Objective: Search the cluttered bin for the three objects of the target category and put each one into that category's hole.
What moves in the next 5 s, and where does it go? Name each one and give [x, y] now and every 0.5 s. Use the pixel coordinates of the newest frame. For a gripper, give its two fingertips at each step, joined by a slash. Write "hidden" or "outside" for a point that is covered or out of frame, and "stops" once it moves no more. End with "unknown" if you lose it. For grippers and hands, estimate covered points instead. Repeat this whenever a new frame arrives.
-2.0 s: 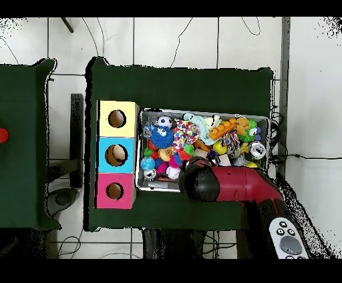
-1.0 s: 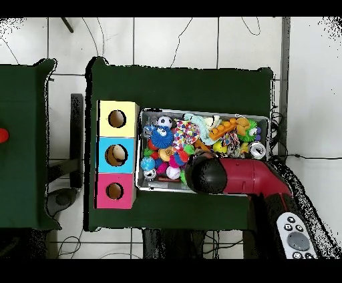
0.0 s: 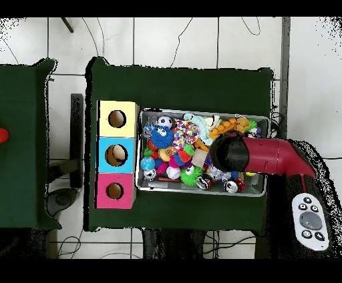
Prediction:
gripper: [234, 137]/[246, 136] [241, 136]/[253, 135] [247, 135]/[259, 134] [245, 131]/[257, 131] [243, 127]/[254, 127] [238, 124]/[249, 124] [235, 126]/[246, 126] [233, 126]/[244, 126] [238, 127]/[249, 126] [241, 129]/[251, 128] [245, 131]/[256, 131]

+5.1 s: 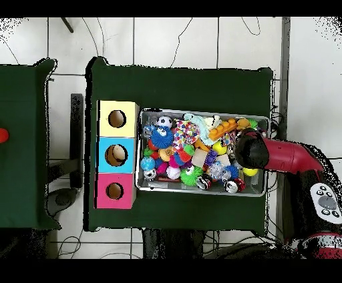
gripper: [246, 130]/[256, 130] [243, 129]/[254, 129] [241, 128]/[252, 127] [241, 128]/[252, 128] [241, 128]/[252, 128] [241, 128]/[252, 128] [245, 128]/[247, 128] [246, 128]/[246, 128] [246, 128]/[246, 128] [249, 134]/[249, 134] [250, 135]/[250, 135]

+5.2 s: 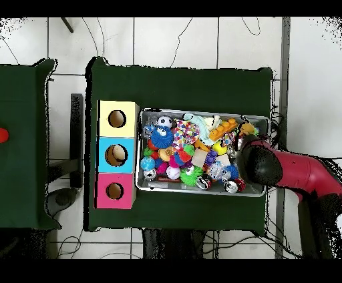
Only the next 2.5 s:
orange and green plush toy: [248, 133] [243, 130] [240, 126] [231, 123] [220, 123] [209, 121]
gripper: [250, 135]/[250, 135] [245, 132]/[245, 132] [243, 128]/[243, 128] [234, 124]/[234, 124] [223, 121]/[223, 121] [210, 123]/[210, 123]

